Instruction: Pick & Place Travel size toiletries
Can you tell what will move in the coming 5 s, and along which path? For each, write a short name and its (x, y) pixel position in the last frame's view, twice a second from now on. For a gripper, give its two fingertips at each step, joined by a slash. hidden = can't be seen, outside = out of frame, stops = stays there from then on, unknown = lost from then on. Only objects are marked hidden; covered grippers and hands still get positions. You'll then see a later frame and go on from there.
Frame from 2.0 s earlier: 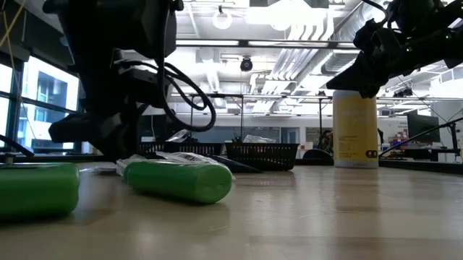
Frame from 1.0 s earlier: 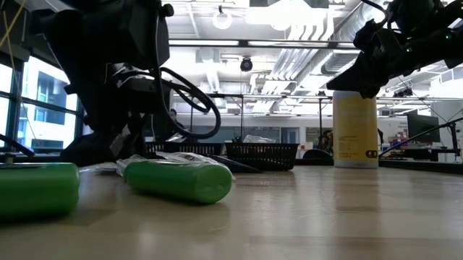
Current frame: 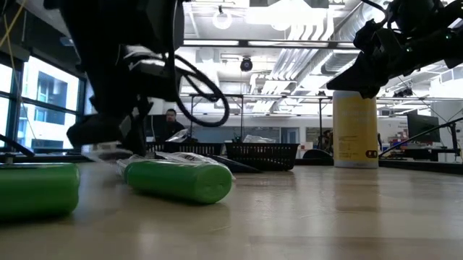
round dark item in clear bag: (109, 152) (130, 139) (141, 122) (153, 104) (157, 108) (157, 126) (159, 139) (161, 147) stops
robot's left gripper: (144, 155)/(144, 155) (151, 117)/(151, 117) (159, 91)/(159, 91) (172, 74)/(172, 74) (168, 91)/(168, 91) (163, 114)/(163, 114) (169, 121)/(169, 122) (175, 116)/(175, 120) (193, 112)/(193, 112) (210, 105)/(210, 105) (188, 87)/(188, 87)
robot's right gripper: (326, 86)/(326, 86) (326, 86)/(326, 86) (327, 86)/(326, 86) (327, 88)/(327, 88) (329, 91)/(329, 91) (329, 92)/(329, 92) (329, 93)/(329, 93) (329, 93)/(329, 93) (330, 93)/(330, 93) (329, 87)/(329, 87) (321, 68)/(321, 68)

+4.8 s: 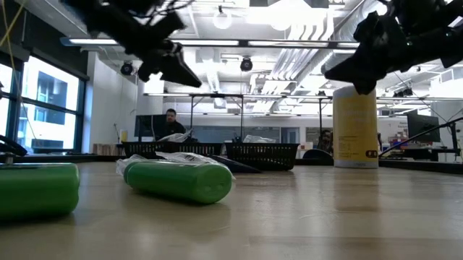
robot's left gripper: (200, 86)/(200, 86) (175, 84)/(175, 84) (156, 77)/(156, 77) (144, 74)/(144, 74) (142, 78)/(142, 78) (142, 78)/(142, 78) (142, 77)/(142, 77) (141, 80)/(141, 80) (138, 86)/(138, 86) stops
robot's right gripper: (324, 75)/(324, 75) (305, 72)/(305, 72) (262, 78)/(263, 78) (235, 84)/(235, 84) (236, 69)/(236, 69) (229, 42)/(229, 42) (203, 75)/(203, 75) (199, 118)/(199, 118) (156, 67)/(156, 67) (157, 74)/(157, 74) (135, 123)/(135, 123)

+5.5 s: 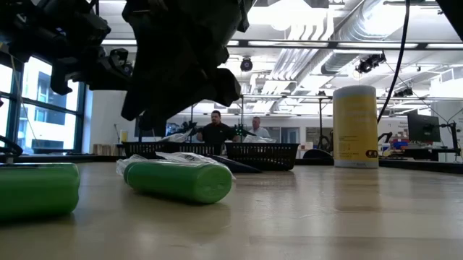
green bottle: (178, 181) (178, 181) (184, 182) (193, 182) (201, 177) (214, 151) (214, 119) (203, 105) (195, 103) (195, 114) (198, 130)
robot's right gripper: (125, 115)/(139, 125) (120, 131)/(147, 146) (120, 174)/(147, 184) (128, 180)/(145, 187) (130, 179)/(145, 185) (146, 149)/(160, 157) (161, 116)/(171, 122) (171, 93)/(178, 98) (172, 91)/(178, 95) (176, 104)/(181, 107) (184, 122)/(189, 124)

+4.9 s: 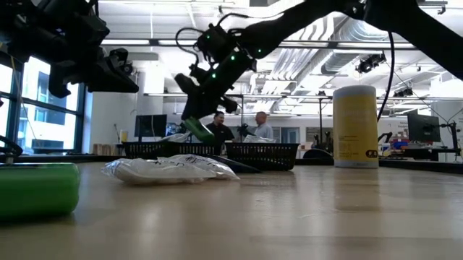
robot's right gripper: (182, 118)/(187, 120) (182, 123)/(191, 126) (176, 102)/(183, 108) (190, 96)/(191, 98) (194, 100)/(194, 100) (190, 121)/(190, 121) (175, 124)/(175, 124) (195, 96)/(195, 96) (206, 82)/(206, 82) (207, 83)/(207, 83) (203, 108)/(203, 108)

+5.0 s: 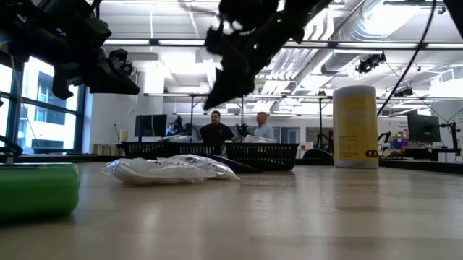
dark blue tube: (230, 165) (230, 165) (230, 165) (230, 165) (230, 165) (230, 165) (231, 165) (232, 165) (233, 157) (234, 137) (246, 141)
robot's right gripper: (203, 108)/(203, 108) (207, 114)/(207, 114) (208, 123)/(208, 123) (206, 125)/(206, 125) (202, 123)/(205, 124) (200, 132)/(203, 136) (205, 157)/(207, 158) (206, 170)/(208, 170) (207, 171)/(208, 169) (205, 159)/(206, 159) (217, 104)/(219, 103)

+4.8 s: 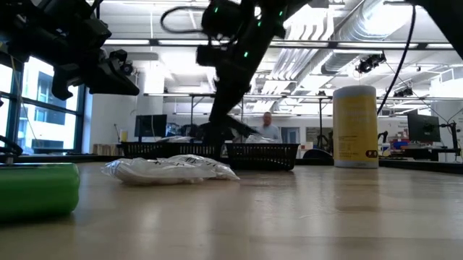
dark blue tube: (235, 126) (261, 165) stops
robot's right gripper: (209, 123)/(211, 123) (230, 108)/(230, 108) (245, 111)/(245, 111) (243, 110)/(242, 111) (242, 124)/(237, 128) (244, 155)/(239, 155) (247, 170)/(242, 168) (247, 175)/(244, 173) (246, 175)/(243, 173) (243, 174)/(241, 172) (242, 174)/(240, 173)

